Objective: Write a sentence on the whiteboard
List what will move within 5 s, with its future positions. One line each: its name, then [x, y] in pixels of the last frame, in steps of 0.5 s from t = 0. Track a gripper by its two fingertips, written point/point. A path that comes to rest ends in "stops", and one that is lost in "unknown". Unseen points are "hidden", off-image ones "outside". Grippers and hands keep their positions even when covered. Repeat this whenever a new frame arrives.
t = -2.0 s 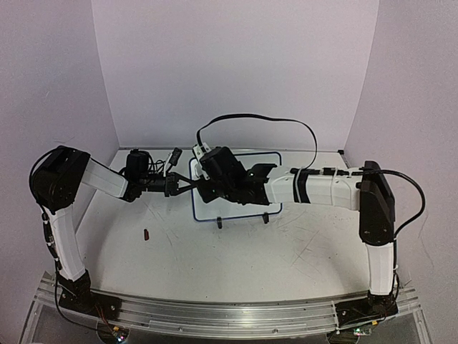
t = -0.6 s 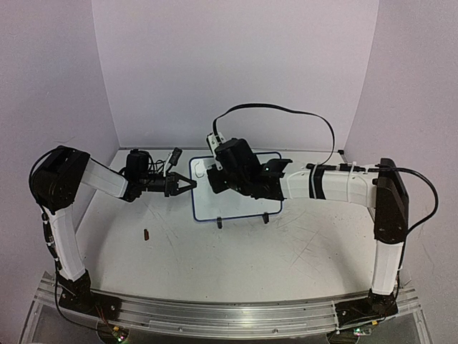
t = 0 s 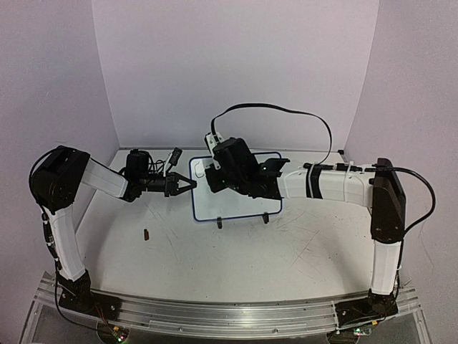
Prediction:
whiteboard marker: [208, 168] [206, 169] [207, 172] [208, 175] [210, 176] [210, 176] [209, 173] [208, 169] [208, 168] [214, 167] [217, 163]
right gripper: [206, 171]/[210, 168] [204, 172]/[209, 170] [205, 175]/[209, 173] [206, 178]/[211, 176] [209, 179]/[213, 177] [209, 178]/[213, 176] [208, 176]/[212, 173] [206, 172]/[210, 170] [207, 171]/[211, 169] [212, 170]/[216, 168] [216, 166]/[220, 164]

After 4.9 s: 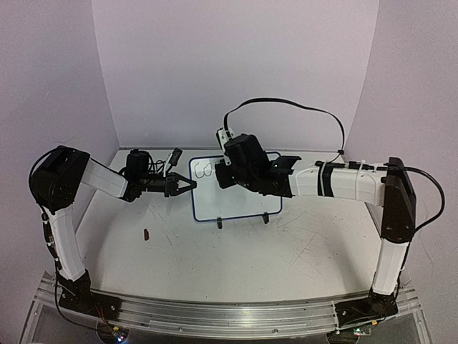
whiteboard marker: [218, 163] [215, 165] [215, 165] [216, 168] [217, 169] [218, 169] [218, 169] [219, 169] [220, 170] [221, 172] [225, 163]
right gripper: [216, 166]/[220, 164] [214, 168]/[218, 166] [214, 168]/[218, 166] [214, 171]/[218, 169] [214, 172]/[219, 170] [215, 172]/[220, 170] [216, 171]/[221, 170] [217, 172]/[221, 170] [218, 173]/[222, 172] [219, 175]/[223, 173] [224, 166]/[228, 164]

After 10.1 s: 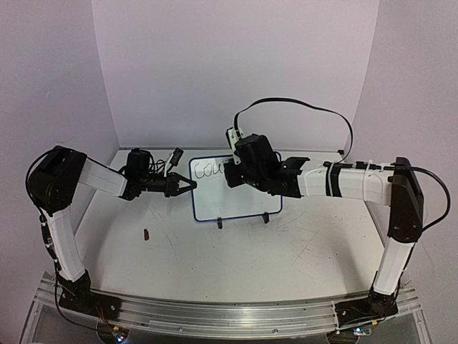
whiteboard marker: [226, 162] [225, 163] [226, 165] [227, 169] [228, 171] [228, 171] [227, 168] [226, 166] [229, 165] [234, 164] [238, 164]
right gripper: [225, 165]/[229, 163] [223, 166]/[228, 164] [224, 168]/[229, 166] [226, 172]/[230, 171] [226, 174]/[230, 173] [225, 174]/[230, 173] [225, 171]/[230, 170] [225, 169]/[229, 167] [228, 168]/[232, 167] [232, 167]/[237, 166] [237, 166]/[241, 165]

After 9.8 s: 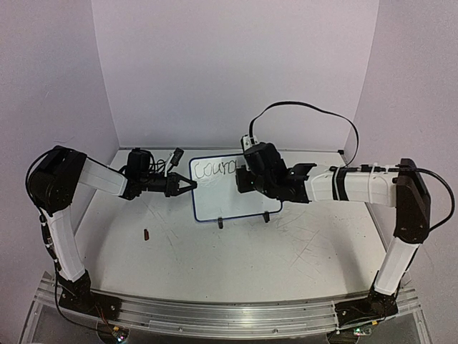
whiteboard marker: [238, 168] [244, 163] [249, 159] [247, 160] [244, 161] [243, 164] [244, 168] [246, 167] [247, 163] [246, 166] [245, 169]
right gripper: [237, 171]/[241, 169] [243, 166]/[247, 164] [248, 162]/[252, 160] [246, 162]/[250, 161] [243, 164]/[247, 162] [242, 167]/[246, 165] [243, 171]/[247, 169] [245, 170]/[249, 168] [245, 166]/[250, 164] [245, 169]/[249, 167] [244, 172]/[248, 170]

